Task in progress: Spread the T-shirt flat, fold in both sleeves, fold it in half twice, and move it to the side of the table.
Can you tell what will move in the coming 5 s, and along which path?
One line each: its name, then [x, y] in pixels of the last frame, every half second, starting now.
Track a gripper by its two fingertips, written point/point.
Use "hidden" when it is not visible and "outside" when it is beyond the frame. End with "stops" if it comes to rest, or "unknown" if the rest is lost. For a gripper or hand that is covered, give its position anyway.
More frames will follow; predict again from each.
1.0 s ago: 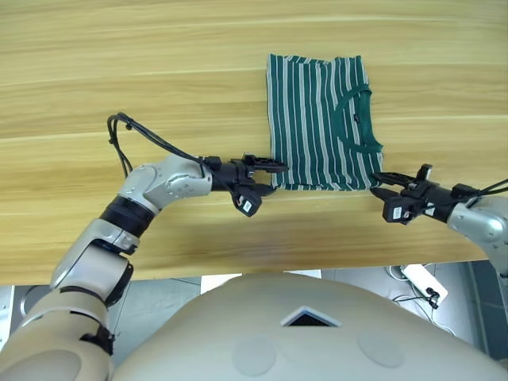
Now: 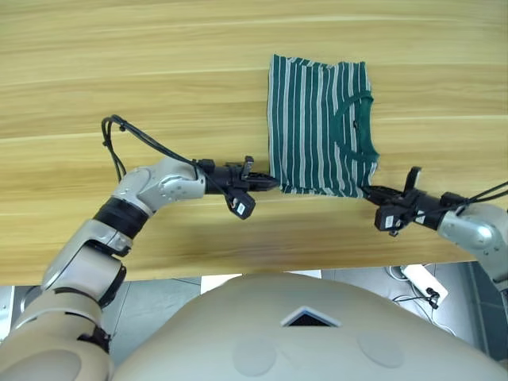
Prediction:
green striped T-shirt: [320, 129] [315, 131] [311, 134] [308, 134] [306, 131] [305, 127] [305, 123] [306, 121] [308, 121] [310, 121] [304, 132]
left gripper: [280, 182]/[279, 184] [269, 151]/[268, 154] [258, 121]/[256, 124] [251, 105]/[250, 110] [251, 111]/[253, 121] [251, 118]/[256, 132] [248, 120]/[254, 137] [242, 117]/[243, 133] [259, 103]/[257, 121] [262, 123]/[260, 140] [227, 101]/[226, 116]
right gripper: [361, 187]/[362, 190] [365, 159]/[366, 163] [368, 131]/[369, 135] [359, 103]/[357, 115] [330, 76]/[320, 106] [301, 48]/[284, 97] [279, 38]/[257, 94] [267, 53]/[246, 100] [271, 56]/[251, 105] [275, 56]/[249, 98] [302, 54]/[268, 89]

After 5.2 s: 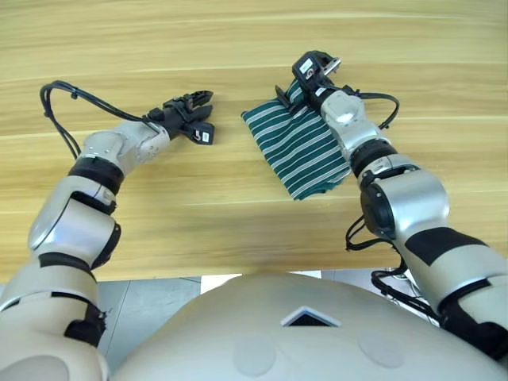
green striped T-shirt: [302, 136] [306, 135] [306, 135] [405, 145] [442, 164] [480, 183] [487, 187] stops
left gripper: [214, 93]/[213, 106] [225, 70]/[229, 86] [225, 64]/[231, 80] [217, 79]/[224, 94] [191, 65]/[202, 73] [165, 51]/[180, 52] [145, 72]/[160, 72] [151, 80]/[166, 82] [147, 78]/[171, 83] [138, 74]/[173, 82] [130, 70]/[176, 82]
right gripper: [313, 53]/[275, 86] [375, 0]/[326, 8] [302, 71]/[275, 117] [429, 79]/[386, 117] [410, 43]/[364, 67] [390, 7]/[342, 16] [390, 61]/[341, 63] [400, 78]/[351, 79] [405, 78]/[357, 79] [408, 78]/[360, 79] [411, 77]/[363, 79]

